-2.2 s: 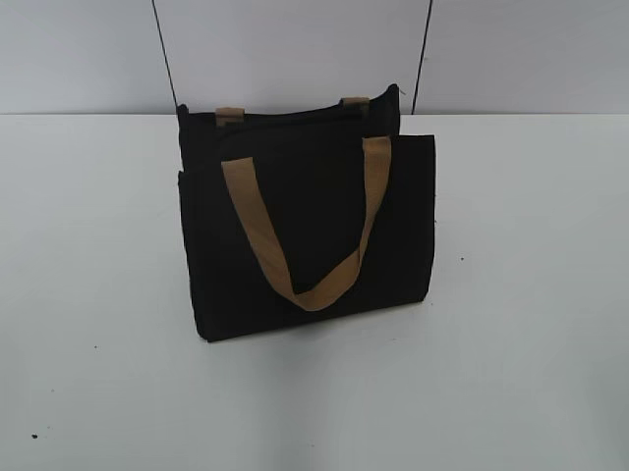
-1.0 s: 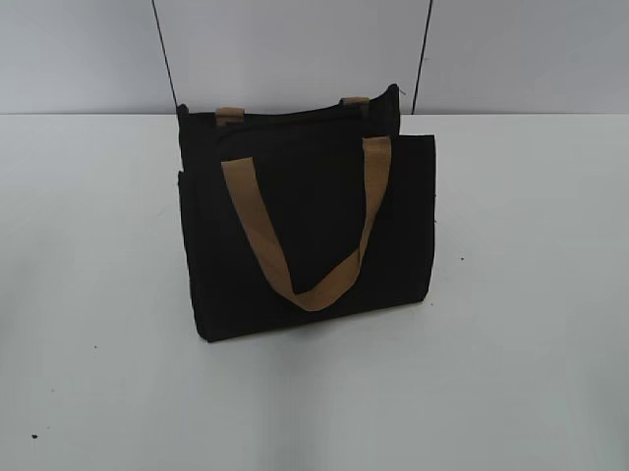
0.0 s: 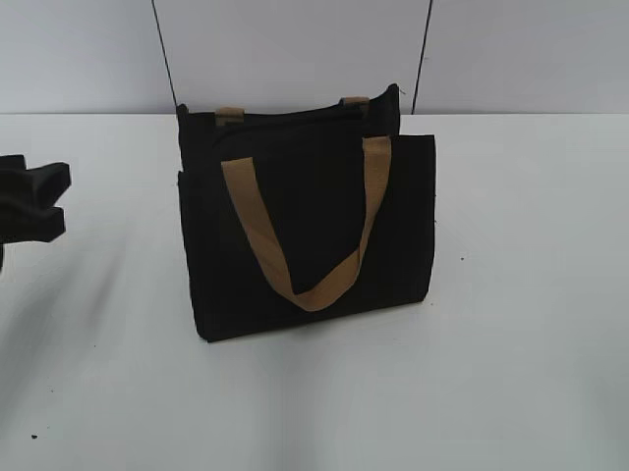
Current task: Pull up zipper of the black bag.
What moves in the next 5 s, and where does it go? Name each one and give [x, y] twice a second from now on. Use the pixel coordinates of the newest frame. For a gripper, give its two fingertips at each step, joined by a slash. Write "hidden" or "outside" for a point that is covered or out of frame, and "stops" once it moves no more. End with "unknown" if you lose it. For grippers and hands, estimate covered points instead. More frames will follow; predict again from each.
silver zipper pull with ring: hidden hidden hidden hidden hidden hidden [158, 118] [179, 126] [184, 120] stops
robot's left gripper: [18, 164]/[57, 171] [93, 198]/[125, 205] [172, 231]/[197, 243] [196, 222]/[217, 238] [207, 235]/[221, 246] [202, 207]/[202, 207] [125, 98]/[125, 98] [134, 87]/[135, 87] [136, 71]/[137, 71] stops
robot's right gripper: outside outside outside outside outside outside outside outside [602, 343]/outside [424, 203]/[470, 180] [227, 189]/[275, 148]

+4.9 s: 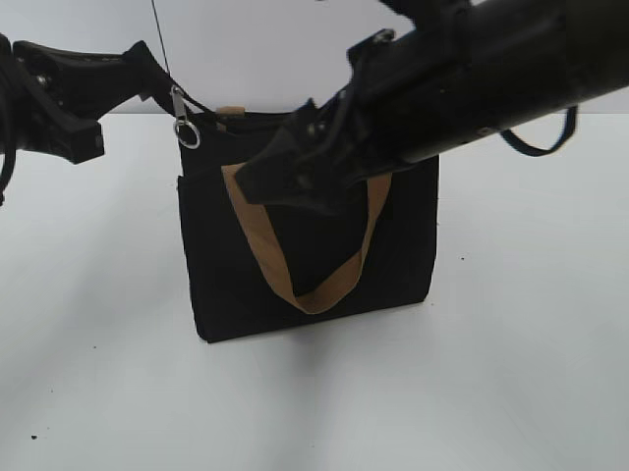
silver zipper pull with ring: [184, 120] [184, 120] [183, 120] [182, 120] [182, 119] [180, 117] [183, 116] [216, 120] [297, 120] [380, 108] [374, 118]
robot's left gripper: [136, 71]/[137, 71] [137, 72]/[137, 72] [136, 75]/[136, 76] [136, 75]/[136, 76] [136, 76]/[136, 76] [136, 76]/[137, 76] [119, 112]/[119, 112] [112, 124]/[112, 124] [92, 144]/[93, 144] [89, 147]/[89, 147] [56, 164]/[88, 169]
robot's right gripper: [251, 186]/[298, 147] [197, 178]/[236, 150] [194, 159]/[215, 146] [192, 167]/[212, 155] [182, 159]/[202, 148] [195, 143]/[196, 142] [187, 142]/[187, 142] [242, 132]/[242, 132] [325, 138]/[325, 138] [412, 114]/[412, 114] [356, 150]/[390, 142]

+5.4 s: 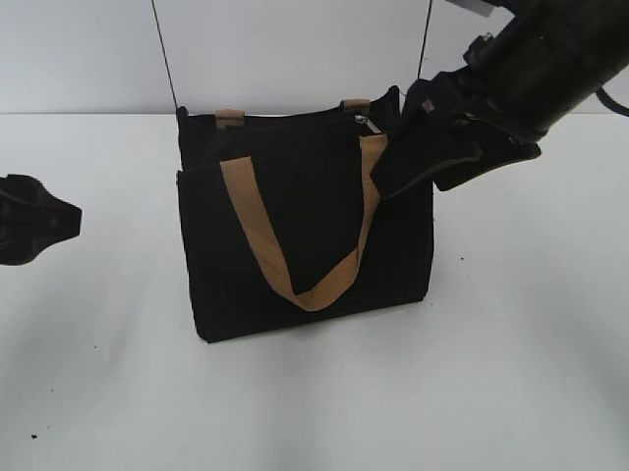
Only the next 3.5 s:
robot's left gripper: [22, 219]/[80, 223] outside outside stops
robot's right gripper: [377, 187]/[426, 182] [454, 241]/[505, 224] outside outside stops

